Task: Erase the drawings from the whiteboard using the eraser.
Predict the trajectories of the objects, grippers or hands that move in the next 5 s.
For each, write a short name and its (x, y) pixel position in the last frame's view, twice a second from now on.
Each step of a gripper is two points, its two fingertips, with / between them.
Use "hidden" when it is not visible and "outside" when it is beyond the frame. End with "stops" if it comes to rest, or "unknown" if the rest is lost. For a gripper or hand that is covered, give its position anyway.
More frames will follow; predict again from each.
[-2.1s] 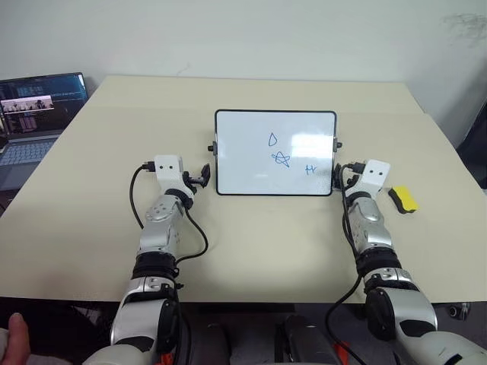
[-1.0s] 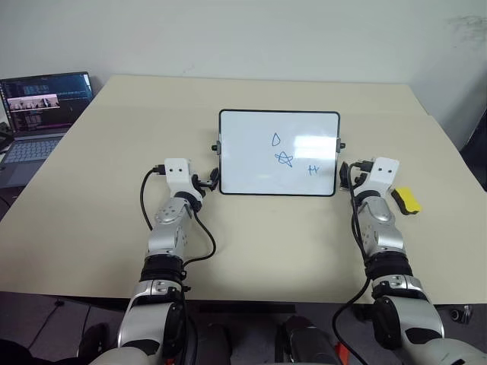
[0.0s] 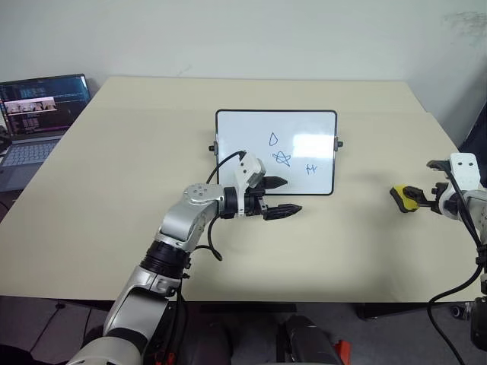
yellow and black eraser: (404, 198) (405, 198) (405, 198) (406, 198) (409, 197) (408, 197) (409, 198) (412, 198) (407, 184) (354, 130) (269, 127)
left gripper: (288, 182)/(302, 208) (288, 185)/(302, 211) (287, 187)/(301, 213) (285, 188)/(300, 214) (281, 189)/(295, 215) (280, 189)/(294, 214) (279, 189)/(294, 214) (278, 190)/(293, 215) (263, 185)/(279, 210) (210, 165)/(230, 187) (203, 164)/(224, 185)
right gripper: (403, 189)/(434, 181) (399, 192)/(430, 183) (395, 191)/(428, 183) (395, 191)/(424, 185) (404, 192)/(420, 188) (401, 192)/(416, 187) (398, 187)/(413, 186) (401, 192)/(417, 188) (397, 182)/(412, 176) (344, 130)/(360, 122) (262, 130)/(274, 119)

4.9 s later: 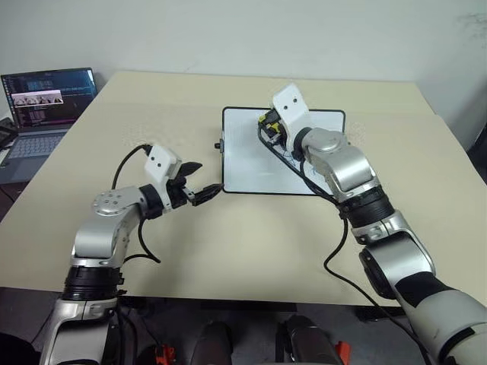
yellow and black eraser: (270, 125) (265, 138) (259, 151) (283, 129) (252, 156) (268, 143) (275, 137) (263, 156) (313, 155) (331, 150) (310, 138)
right gripper: (263, 128)/(275, 116) (257, 141)/(270, 130) (252, 154)/(264, 144) (275, 129)/(288, 121) (246, 158)/(258, 148) (261, 144)/(274, 135) (269, 139)/(281, 129) (256, 158)/(269, 148) (304, 158)/(319, 146) (320, 153)/(338, 140) (301, 141)/(316, 130)

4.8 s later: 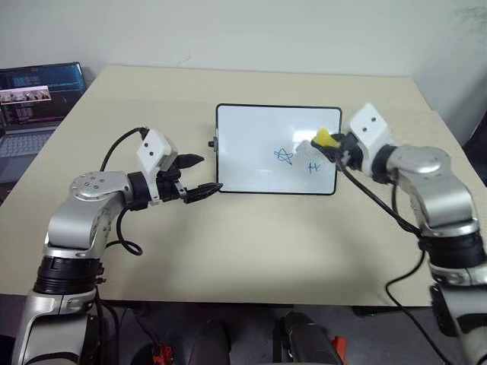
yellow and black eraser: (326, 142) (286, 131) (278, 164) (292, 153) (286, 166) (279, 185) (291, 169) (289, 172) (296, 159) (330, 159) (353, 169)
left gripper: (205, 159)/(223, 185) (214, 167)/(231, 192) (212, 166)/(230, 191) (212, 165)/(230, 190) (212, 165)/(230, 190) (212, 164)/(230, 190) (212, 164)/(230, 190) (212, 164)/(230, 190) (212, 164)/(230, 189) (200, 159)/(218, 184) (194, 156)/(212, 182)
right gripper: (315, 145)/(333, 135) (279, 135)/(292, 124) (274, 169)/(286, 158) (286, 157)/(298, 146) (282, 170)/(294, 159) (275, 190)/(287, 178) (286, 174)/(298, 162) (285, 177)/(296, 165) (291, 163)/(303, 152) (321, 163)/(337, 152) (342, 173)/(360, 160)

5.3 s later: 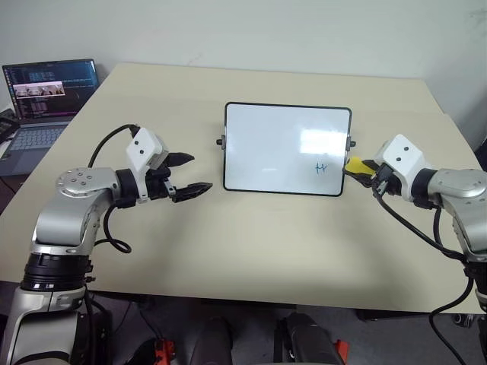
yellow and black eraser: (358, 170) (343, 150) (326, 156) (310, 187) (314, 179) (317, 171) (340, 153) (400, 149) (403, 201) (399, 205) hidden
left gripper: (195, 157)/(213, 184) (206, 161)/(223, 187) (221, 167)/(237, 194) (220, 167)/(236, 194) (219, 166)/(235, 192) (218, 165)/(235, 191) (223, 163)/(239, 190) (245, 159)/(259, 189) (265, 168)/(277, 198) (237, 152)/(254, 177) (184, 130)/(210, 144)
right gripper: (347, 173)/(364, 160) (333, 154)/(350, 142) (321, 162)/(333, 150) (307, 194)/(319, 181) (310, 186)/(322, 173) (313, 177)/(325, 165) (333, 155)/(348, 144) (390, 147)/(409, 137) (396, 198)/(416, 191) (383, 184)/(415, 178) (360, 169)/(394, 169)

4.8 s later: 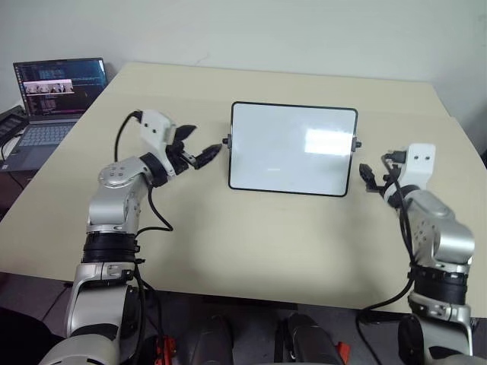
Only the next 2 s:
left gripper: (196, 126)/(221, 145) (164, 135)/(194, 141) (166, 139)/(197, 145) (168, 144)/(199, 148) (169, 148)/(202, 151)
right gripper: (361, 164)/(396, 163) (358, 176)/(392, 178) (354, 175)/(388, 176) (350, 173)/(384, 175) (347, 171)/(380, 173)

